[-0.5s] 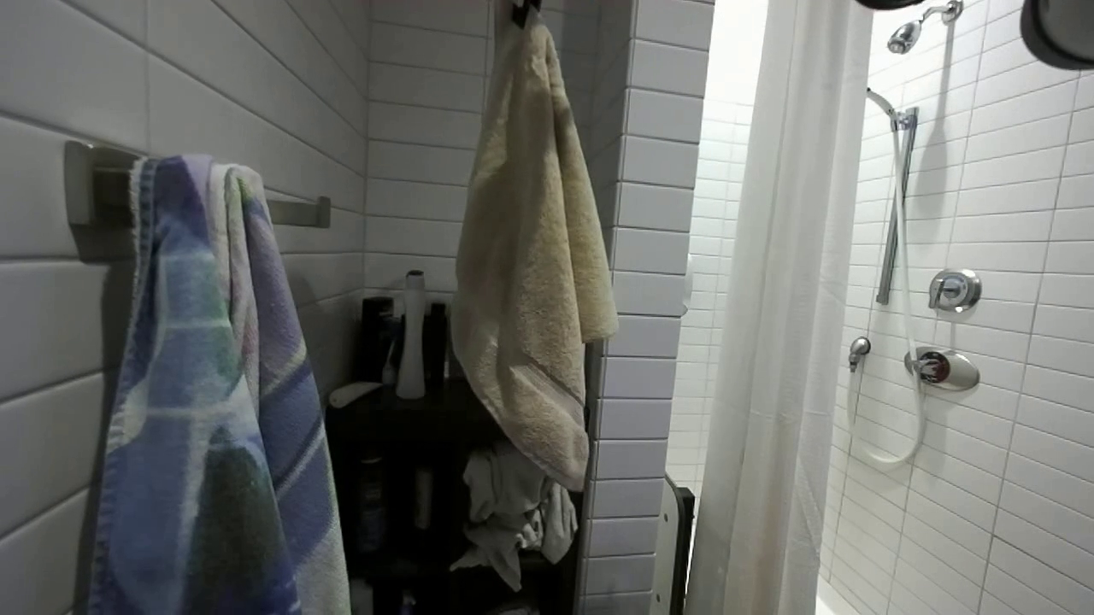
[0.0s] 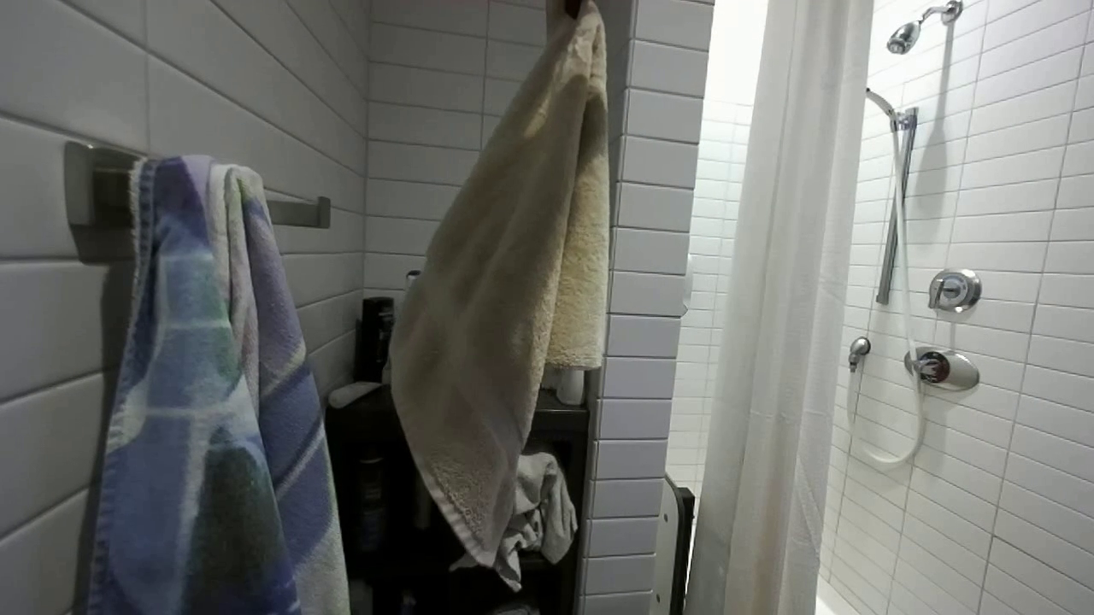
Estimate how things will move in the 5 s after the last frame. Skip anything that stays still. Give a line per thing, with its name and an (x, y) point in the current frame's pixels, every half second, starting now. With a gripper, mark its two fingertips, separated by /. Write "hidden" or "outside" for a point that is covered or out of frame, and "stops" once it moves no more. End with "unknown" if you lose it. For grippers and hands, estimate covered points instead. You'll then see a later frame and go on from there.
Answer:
beige towel: (506, 287) (565, 293) (624, 300) (659, 303) (646, 299) (614, 302) (648, 265) (642, 280) (626, 316) (612, 342) (620, 320)
gripper: (583, 14)/(574, 17) (658, 30)/(648, 34) (701, 55)/(692, 58) (706, 77)/(697, 81) (669, 85)/(660, 88) (657, 93)/(649, 96) (669, 52)/(661, 54) (663, 45)/(655, 47) (640, 108)/(632, 110) (632, 154)/(623, 156) (668, 102)/(660, 104)

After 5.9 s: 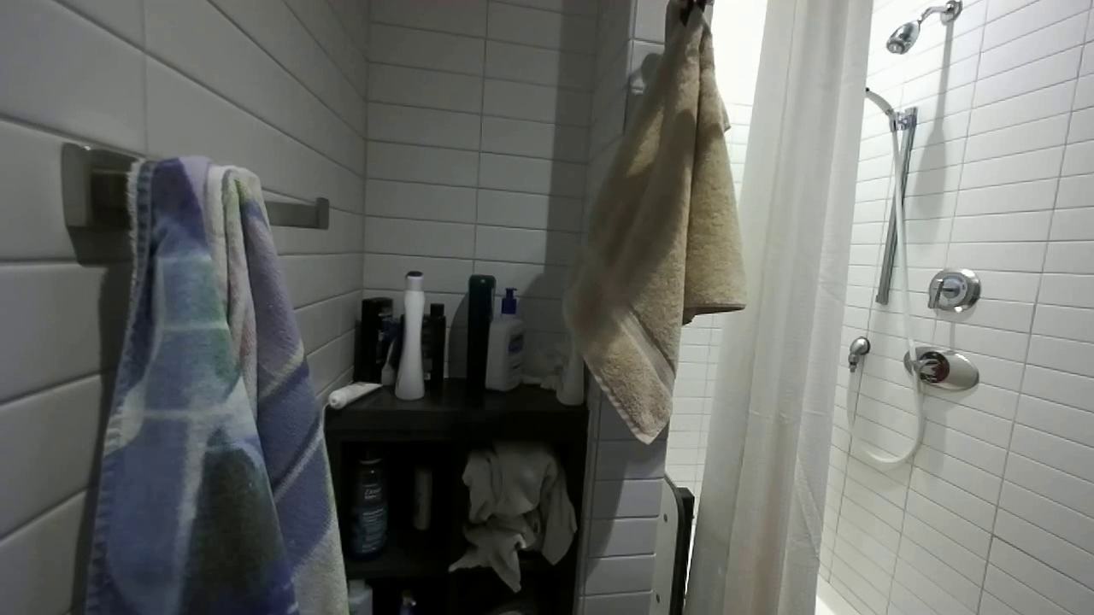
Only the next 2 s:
beige towel: (660, 231) (664, 238) (563, 318) (428, 359) (457, 368)
gripper: (695, 21)/(686, 23) (691, 25)/(682, 27) (568, 87)/(559, 87) (469, 126)/(459, 125) (466, 133)/(456, 132)

